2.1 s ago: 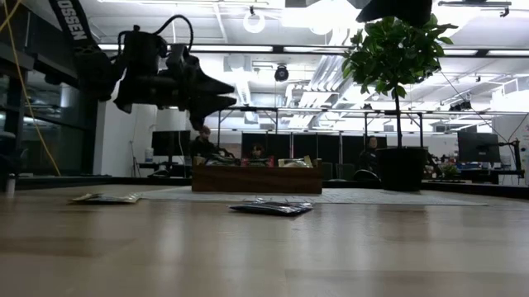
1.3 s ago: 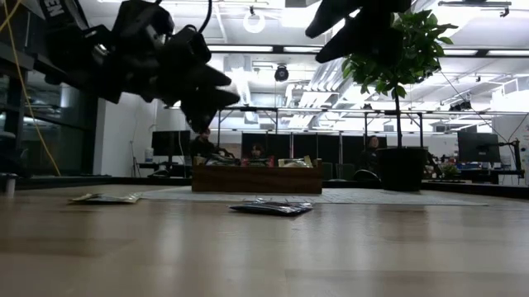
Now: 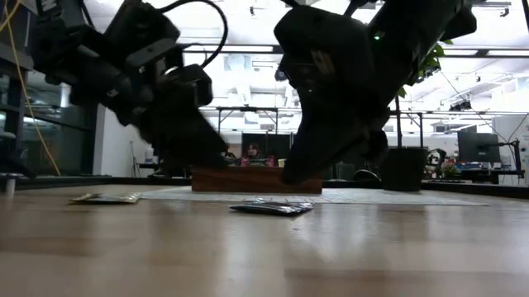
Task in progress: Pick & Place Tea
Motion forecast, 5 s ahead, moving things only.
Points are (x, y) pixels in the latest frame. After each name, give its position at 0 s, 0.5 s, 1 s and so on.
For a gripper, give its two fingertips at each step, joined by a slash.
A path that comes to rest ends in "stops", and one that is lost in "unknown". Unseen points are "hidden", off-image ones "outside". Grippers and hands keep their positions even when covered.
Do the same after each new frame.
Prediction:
dark foil tea packet: (271, 207) (271, 207) (263, 207) (254, 206) (246, 205) (239, 204) (233, 203) (231, 205) (227, 206) (225, 205) (223, 202)
robot's left gripper: (226, 165)/(226, 149) (243, 178)/(245, 163) (243, 184)/(246, 171) (229, 201)/(238, 189) (225, 202)/(236, 188) (220, 203)/(230, 186) (226, 201)/(237, 185) (237, 192)/(241, 185) (235, 190)/(237, 186) (231, 197)/(240, 181) (229, 198)/(239, 178)
robot's right gripper: (285, 183)/(285, 183) (286, 196)/(286, 196) (280, 219)/(280, 219) (276, 228)/(276, 228) (270, 225)/(270, 225) (251, 212)/(251, 212) (245, 209)/(245, 209) (234, 218)/(234, 218) (233, 217)/(233, 217) (232, 217)/(232, 217) (227, 211)/(227, 211)

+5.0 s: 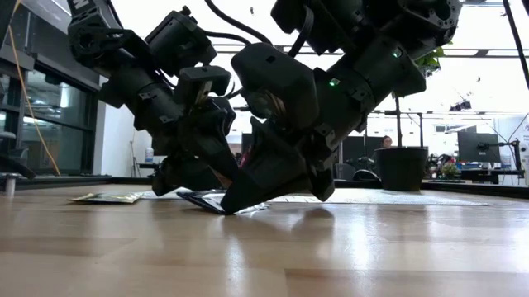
dark foil tea packet: (223, 202) (224, 204) (224, 205) (225, 197) (232, 156) (240, 115) (233, 130) (225, 145) (222, 155) (221, 159) (220, 160)
robot's left gripper: (229, 198)/(239, 178) (232, 194)/(233, 193) (232, 194)/(232, 194) (234, 193)/(234, 193) (267, 134)/(267, 134) (237, 96)/(237, 96) (228, 99)/(228, 99) (223, 122)/(223, 122) (219, 141)/(219, 141) (217, 146)/(217, 146) (221, 131)/(224, 126)
robot's right gripper: (227, 211)/(227, 211) (226, 211)/(226, 211) (223, 208)/(224, 209) (272, 144)/(275, 150) (361, 84)/(362, 86) (372, 69)/(373, 70) (366, 68)/(367, 69) (359, 69)/(360, 70) stops

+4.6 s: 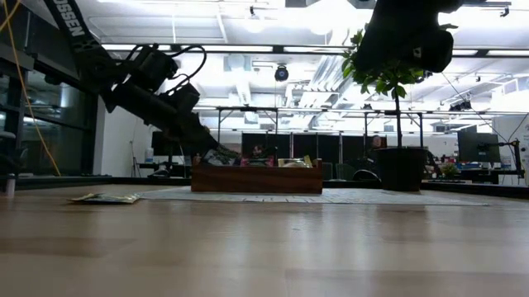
yellow tea packet: (106, 198) (106, 198) (106, 198) (106, 198) (106, 198) (106, 198) (106, 198) (106, 198) (101, 196) (94, 196) (92, 196)
robot's left gripper: (217, 145)/(218, 144) (221, 128)/(225, 123) (204, 107)/(206, 102) (171, 105)/(172, 99) (126, 122)/(128, 113) (78, 132)/(78, 120) (44, 168)/(44, 159) (29, 182)/(29, 175) (39, 182)/(40, 176) (40, 190)/(41, 185) (45, 205)/(49, 189)
robot's right gripper: (358, 68)/(358, 69) (357, 68)/(358, 69) (302, 42)/(302, 42) (246, 71)/(246, 71) (197, 118)/(197, 118) (171, 118)/(171, 118) (150, 152)/(150, 152) (116, 173)/(116, 173) (127, 197)/(127, 197) (126, 211)/(126, 211) (126, 213)/(126, 213)

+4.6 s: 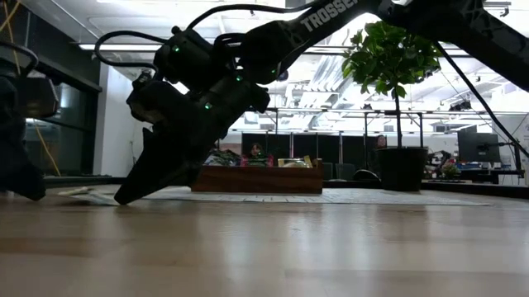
yellow tea packet: (93, 196) (91, 196) (90, 196) (90, 196) (91, 196) (93, 193) (103, 174) (121, 135) (135, 105) (144, 91) (149, 87)
robot's left gripper: (40, 195)/(41, 190) (42, 208)/(48, 191) (60, 215)/(75, 197) (76, 211)/(91, 194) (84, 204)/(84, 204) (81, 205)/(81, 205) (109, 153)/(109, 153) (126, 110)/(126, 110) (133, 82)/(133, 82) (138, 82)/(138, 82) (143, 64)/(143, 64)
robot's right gripper: (126, 211)/(126, 211) (126, 213)/(126, 213) (125, 213)/(125, 213) (123, 212)/(123, 212) (122, 211)/(122, 211) (132, 195)/(132, 195) (156, 133)/(157, 135) (158, 76)/(162, 90) (154, 76)/(162, 96) (153, 70)/(158, 87) (155, 78)/(155, 79)

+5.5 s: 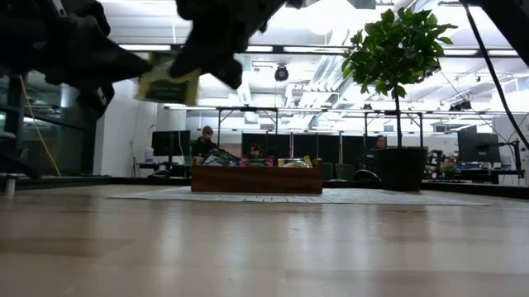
yellow tea packet: (169, 78) (192, 28) hidden hidden hidden hidden hidden hidden hidden hidden (322, 2)
robot's left gripper: (150, 69)/(150, 69) (161, 57)/(160, 47) (177, 32)/(176, 12) (190, 25)/(188, 6) outside outside outside outside outside outside outside
robot's right gripper: (170, 70)/(170, 71) (195, 29)/(195, 30) outside outside outside outside outside outside outside outside outside

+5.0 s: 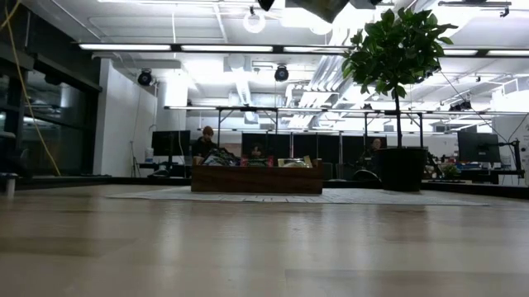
yellow tea packet: (322, 2) (324, 4) (325, 6) (334, 26) (336, 48) (324, 83) (306, 122) (294, 145) (297, 156) stops
robot's left gripper: outside (310, 1)/(310, 1) (308, 3)/(308, 3) (298, 24)/(297, 19) (278, 45)/(276, 40) (223, 56)/(221, 41) (206, 40)/(203, 21) stops
robot's right gripper: outside outside outside (315, 8)/(315, 8) (330, 35)/(330, 35) (318, 70)/(318, 70) (305, 112)/(305, 112) (288, 134)/(288, 134) (292, 146)/(292, 146) stops

